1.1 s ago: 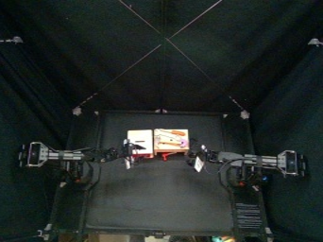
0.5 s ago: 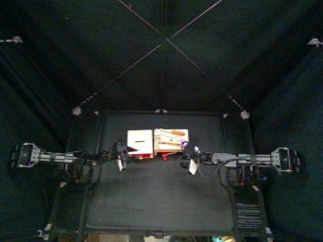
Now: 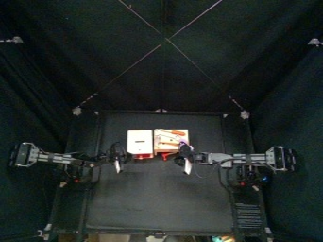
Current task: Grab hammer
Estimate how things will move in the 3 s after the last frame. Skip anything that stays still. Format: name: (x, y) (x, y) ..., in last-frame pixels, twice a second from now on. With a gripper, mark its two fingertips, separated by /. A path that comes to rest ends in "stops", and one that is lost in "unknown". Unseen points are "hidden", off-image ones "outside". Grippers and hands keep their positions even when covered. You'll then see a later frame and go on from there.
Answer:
left gripper: (132, 158)/(132, 156) (131, 161)/(131, 160) (130, 166)/(130, 164) (129, 167)/(129, 165) (129, 164)/(129, 162) (130, 161)/(130, 160) (130, 159)/(130, 158)
right gripper: (175, 162)/(176, 154) (166, 160)/(167, 152) (156, 156)/(157, 148) (158, 147)/(159, 139) (159, 146)/(161, 137) (160, 144)/(162, 136) (160, 143)/(163, 134)

